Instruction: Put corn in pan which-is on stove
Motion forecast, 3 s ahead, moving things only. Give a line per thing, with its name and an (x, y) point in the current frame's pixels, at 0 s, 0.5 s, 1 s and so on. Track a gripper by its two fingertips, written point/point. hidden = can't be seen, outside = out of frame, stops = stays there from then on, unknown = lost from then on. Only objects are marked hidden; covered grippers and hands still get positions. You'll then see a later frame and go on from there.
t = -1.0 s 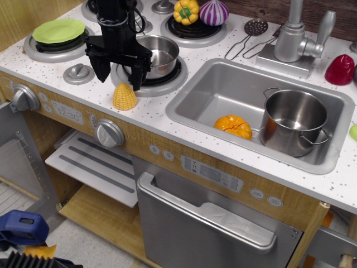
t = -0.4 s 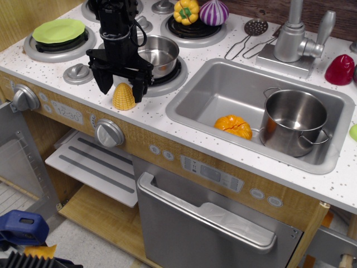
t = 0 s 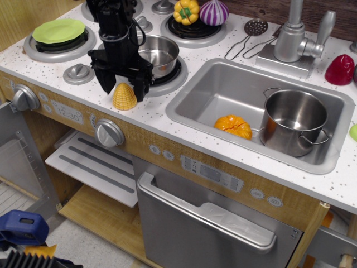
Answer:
yellow toy corn: (124, 97) (123, 97) (119, 77) (123, 40) (142, 46) (154, 51) (162, 54)
black robot gripper: (108, 93)/(140, 102) (110, 97)/(133, 103) (107, 75)/(129, 85) (111, 38)/(133, 49) (131, 44)/(151, 55) (128, 48)/(151, 59) (127, 50)/(151, 62)

